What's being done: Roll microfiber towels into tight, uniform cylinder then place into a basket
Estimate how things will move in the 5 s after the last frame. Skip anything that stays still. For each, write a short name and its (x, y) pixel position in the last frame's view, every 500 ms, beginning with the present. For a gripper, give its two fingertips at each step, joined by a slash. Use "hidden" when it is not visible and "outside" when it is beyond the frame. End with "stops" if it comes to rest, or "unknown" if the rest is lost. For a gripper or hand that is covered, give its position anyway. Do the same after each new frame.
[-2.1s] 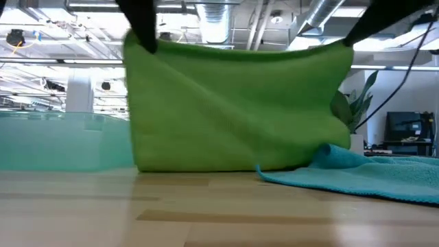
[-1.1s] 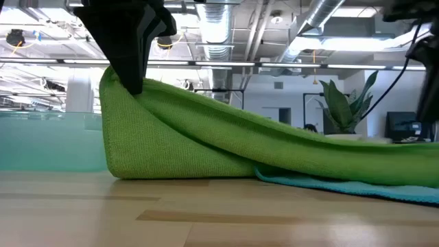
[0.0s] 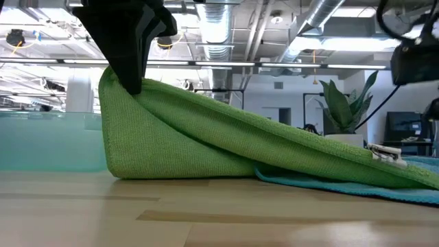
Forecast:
green microfiber towel: (236, 143) (230, 143) (225, 143) (220, 143) stops
teal microfiber towel: (377, 176) (390, 170) (402, 164) (405, 163) (403, 160) (400, 159) (398, 159) (395, 158) stops
robot's left gripper: (135, 94)/(135, 94) (132, 94)/(132, 94) (121, 94)/(121, 94) (115, 94)/(115, 94) (115, 94)/(115, 94) (115, 94)/(115, 94) (115, 94)/(115, 94) (115, 93)/(115, 93) (115, 93)/(115, 93) (120, 93)/(120, 93) (120, 93)/(120, 93)
robot's right gripper: outside (419, 178)/(419, 178) (405, 157)/(405, 156) (349, 137)/(350, 137) (368, 167)/(368, 167) (380, 146)/(380, 146) (362, 135)/(363, 135) (377, 161)/(377, 161) (377, 149)/(377, 149) (370, 109)/(370, 109) (382, 115)/(372, 117)

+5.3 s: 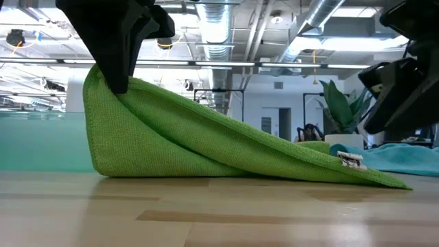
green microfiber towel: (220, 143) (222, 143) (226, 139) (239, 127) (259, 104) (274, 95) (273, 119) (269, 137) (264, 145) (264, 149) (264, 153)
robot's left gripper: (122, 93)/(122, 93) (124, 93)/(124, 93) (124, 93)/(124, 93) (126, 93)/(126, 93) (109, 69)/(109, 69) (120, 26)/(120, 26) (164, 49)/(164, 49) (176, 88)/(176, 88) (180, 90)/(180, 90) (184, 106)/(184, 106) (181, 113)/(181, 113)
robot's right gripper: (391, 133)/(367, 132) (395, 193)/(365, 183) (399, 177)/(389, 176) outside outside outside (420, 78)/(418, 78) (378, 112)/(378, 112) (359, 129)/(359, 129) (355, 137)/(355, 137) (352, 136)/(352, 135)

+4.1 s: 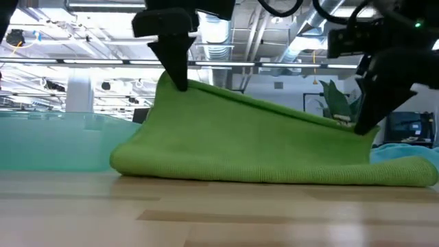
green microfiber towel: (263, 146) (264, 150) (265, 154) (266, 157) (271, 160) (281, 165) (280, 166) (279, 168) (277, 169) (275, 169) (273, 168)
robot's left gripper: (183, 90)/(183, 90) (182, 110)/(182, 110) (182, 113)/(182, 113) (191, 115)/(191, 115) (192, 115)/(192, 120) (183, 116)/(181, 123) (192, 117)/(189, 123) (251, 103)/(254, 106) (265, 147)/(268, 154) (250, 160)/(249, 169) (254, 167)/(244, 174)
robot's right gripper: (358, 133)/(358, 133) (354, 137)/(354, 136) (350, 136)/(350, 136) (346, 136)/(346, 136) (346, 136)/(346, 136) (339, 137)/(339, 137) (339, 139)/(340, 134) (361, 137)/(360, 131) (379, 109)/(378, 105) (370, 107)/(369, 104) (369, 107)/(369, 104)

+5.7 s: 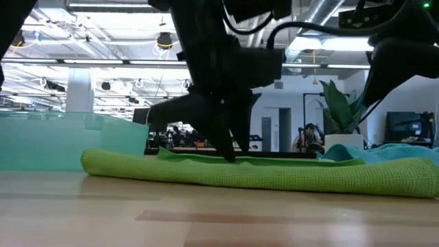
green microfiber towel: (269, 172) (269, 173) (278, 170) (281, 168) (281, 168) (279, 169) (273, 168) (254, 170) (241, 172) (235, 172) (230, 171)
robot's left gripper: (244, 151)/(232, 161) (167, 167)/(151, 172) (204, 161)/(193, 170) (229, 141)/(224, 149) (280, 128)/(286, 133) (275, 157)/(279, 167) (231, 176)/(223, 187) (188, 162)/(171, 173) (180, 158)/(163, 171) (170, 167)/(152, 181) (145, 134)/(123, 147)
robot's right gripper: (364, 106)/(364, 102) (359, 107)/(359, 104) (357, 108)/(357, 105) (357, 108)/(357, 105) (357, 108)/(357, 105) (356, 108)/(355, 105) (354, 108)/(354, 105) (346, 110)/(346, 107) (327, 108)/(325, 106) (329, 104)/(328, 103) (326, 74)/(319, 74)

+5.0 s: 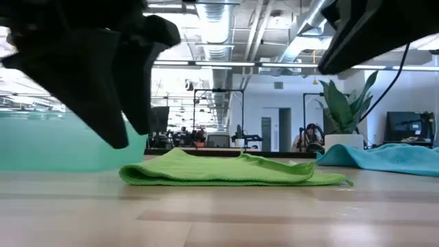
green microfiber towel: (230, 171) (230, 171) (230, 171) (230, 171) (230, 171) (225, 169) (219, 167) (219, 167) (219, 167) (222, 168) (236, 168)
robot's left gripper: (145, 134)/(123, 147) (145, 141)/(126, 156) (147, 164)/(129, 182) (152, 160)/(136, 178) (147, 173)/(133, 192) (149, 175)/(135, 195) (149, 175)/(136, 194) (165, 154)/(158, 164) (175, 149)/(166, 168) (168, 165)/(162, 182) (174, 174)/(173, 175)
robot's right gripper: (326, 74)/(319, 74) (304, 147)/(295, 140) (306, 152)/(288, 140) (316, 167)/(294, 155) (314, 196)/(293, 181) (299, 197)/(291, 191) (289, 190)/(288, 189) (290, 186)/(290, 185) (292, 186)/(291, 186) (292, 187)/(292, 186) (302, 189)/(302, 189)

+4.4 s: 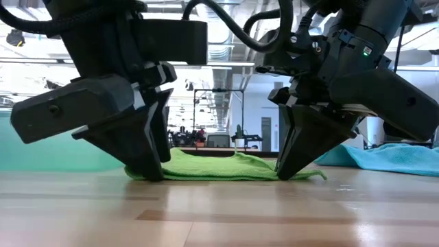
green microfiber towel: (219, 167) (234, 168) (253, 166) (257, 138) (271, 103) (265, 113) (248, 144) (250, 156) (250, 158) (255, 162) (259, 165)
robot's left gripper: (168, 164)/(161, 183) (173, 175)/(172, 175) (185, 155)/(185, 155) (184, 104)/(184, 104) (180, 33)/(180, 33) (179, 25)/(179, 25) (185, 85)/(185, 85) (195, 112)/(195, 112) (195, 115)/(195, 116) (194, 115)/(192, 121) (193, 119)/(191, 125)
robot's right gripper: (292, 186)/(292, 186) (298, 188)/(298, 188) (323, 173)/(322, 173) (335, 127)/(334, 127) (375, 49)/(374, 49) (342, 29)/(341, 29) (306, 113)/(305, 113) (303, 135)/(302, 135) (299, 142)/(299, 142) (296, 144)/(296, 144) (297, 149)/(295, 141)

